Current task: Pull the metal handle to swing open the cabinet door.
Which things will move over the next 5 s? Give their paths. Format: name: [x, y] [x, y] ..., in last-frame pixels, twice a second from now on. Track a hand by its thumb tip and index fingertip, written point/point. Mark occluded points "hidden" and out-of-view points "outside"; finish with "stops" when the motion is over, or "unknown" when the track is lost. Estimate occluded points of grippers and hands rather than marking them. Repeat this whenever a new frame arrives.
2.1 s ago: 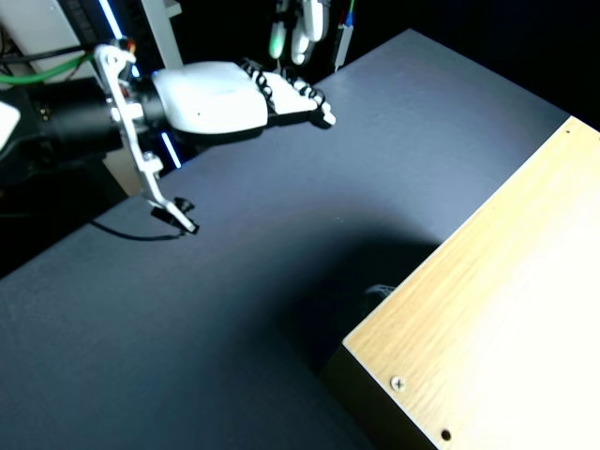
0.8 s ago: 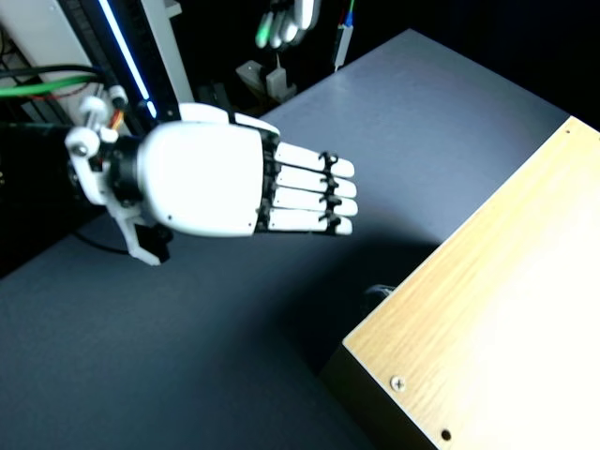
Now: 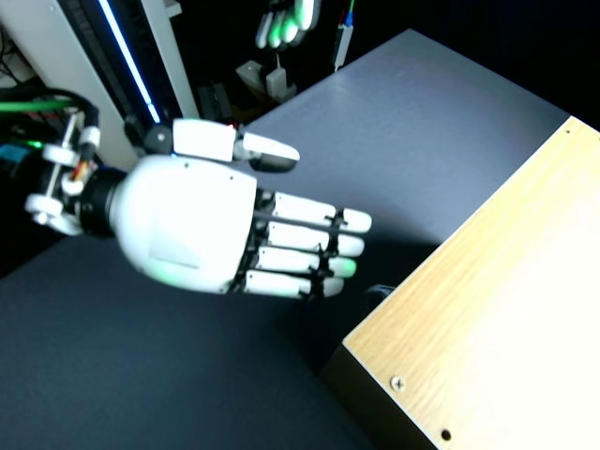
reddish-brown cabinet door with metal handle: [426, 276] [426, 276] [426, 276] [426, 276] [426, 276] [426, 276] [426, 276] [426, 276] [418, 269] [405, 257] [398, 245]
left robot hand: [299, 157]/[370, 222] [288, 205]/[342, 279] [280, 236]/[324, 313] [279, 253]/[319, 330] [287, 260]/[326, 334] [305, 259]/[343, 326] [322, 251]/[357, 314] [329, 248]/[364, 311] [324, 238]/[356, 301] [313, 222]/[339, 284] [305, 206]/[327, 270]

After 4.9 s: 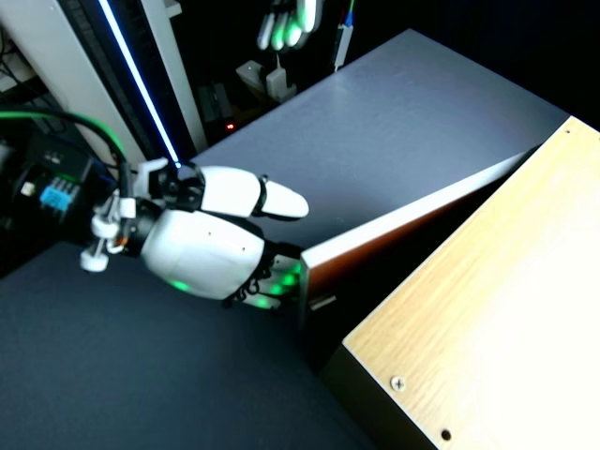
reddish-brown cabinet door with metal handle: [398, 247] [396, 241] [396, 241] [396, 241] [396, 241] [396, 241] [396, 241] [396, 241] [394, 230] [392, 211] [390, 192]
left robot hand: [307, 208]/[329, 272] [295, 196]/[317, 262] [277, 193]/[306, 259] [250, 196]/[292, 253] [236, 224]/[282, 281] [222, 252]/[272, 309] [225, 277]/[280, 340] [249, 266]/[307, 334] [257, 241]/[318, 304] [255, 206]/[318, 259] [252, 171]/[318, 213]

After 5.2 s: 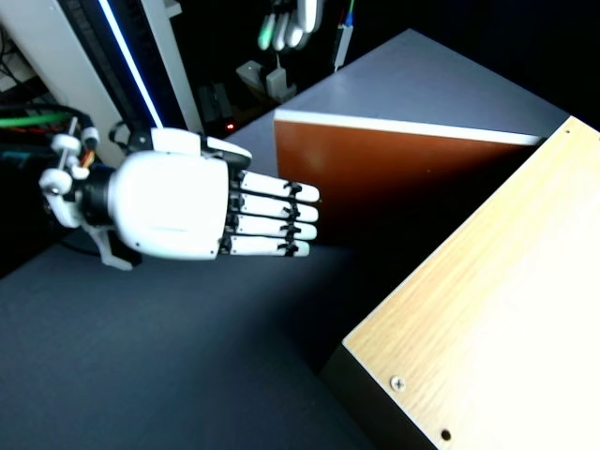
reddish-brown cabinet door with metal handle: [389, 185] [393, 176] [397, 167] [403, 158] [411, 149] [416, 145] [420, 141] [425, 139] stops
left robot hand: [251, 157]/[318, 195] [251, 141]/[317, 174] [250, 126]/[316, 154] [262, 112]/[329, 135] [271, 90]/[339, 103] [277, 73]/[345, 80] [288, 78]/[353, 83] [298, 83]/[361, 87] [295, 87]/[356, 92] [274, 91]/[337, 97] [254, 95]/[317, 102]

